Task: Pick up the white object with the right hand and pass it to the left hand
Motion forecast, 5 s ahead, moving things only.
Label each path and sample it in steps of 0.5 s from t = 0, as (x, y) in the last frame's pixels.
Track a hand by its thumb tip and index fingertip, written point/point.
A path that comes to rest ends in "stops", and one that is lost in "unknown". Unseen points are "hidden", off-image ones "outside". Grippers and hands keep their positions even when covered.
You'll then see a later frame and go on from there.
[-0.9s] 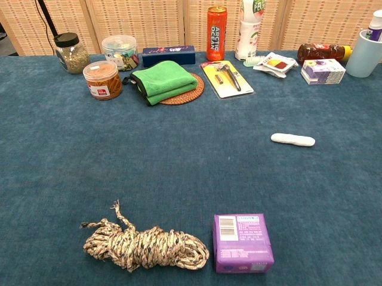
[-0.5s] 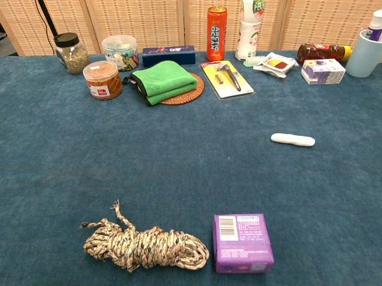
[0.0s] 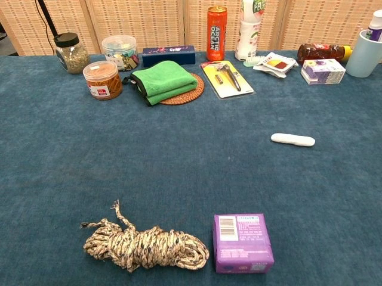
white clay stick: (293, 139) (293, 139) (293, 139) (293, 139) (293, 139) (293, 139) (293, 139) (290, 139) (290, 139) (289, 136) (288, 123)
right hand: outside outside (364, 118)/(352, 102) (329, 132)/(319, 118) (313, 138)/(307, 127) (308, 142)/(303, 132) (307, 144)/(302, 134) (304, 144)/(298, 133) (302, 146)/(298, 135) (301, 143)/(299, 133) (300, 131)/(299, 120)

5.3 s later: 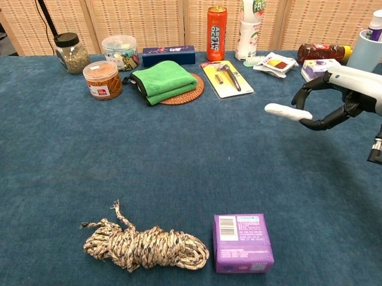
white clay stick: (288, 112) (267, 109) (238, 114) (225, 116) (215, 118) (210, 118) (208, 120) (209, 119) (210, 116) (213, 106) (213, 92)
left hand: outside (84, 93)/(103, 67) (133, 108)/(150, 84) (161, 114)/(177, 92) (183, 118)/(198, 97) (194, 122)/(204, 105) (195, 124)/(201, 110) (196, 123)/(200, 110) (195, 119)/(198, 107) (183, 105)/(184, 94) (161, 82)/(162, 74)
right hand: (301, 121)/(299, 110) (281, 119)/(278, 107) (251, 124)/(250, 113) (238, 127)/(236, 115) (228, 128)/(226, 117) (222, 130)/(221, 118) (222, 129)/(221, 117) (223, 128)/(223, 117) (226, 127)/(227, 115) (244, 118)/(244, 108) (267, 111)/(267, 101)

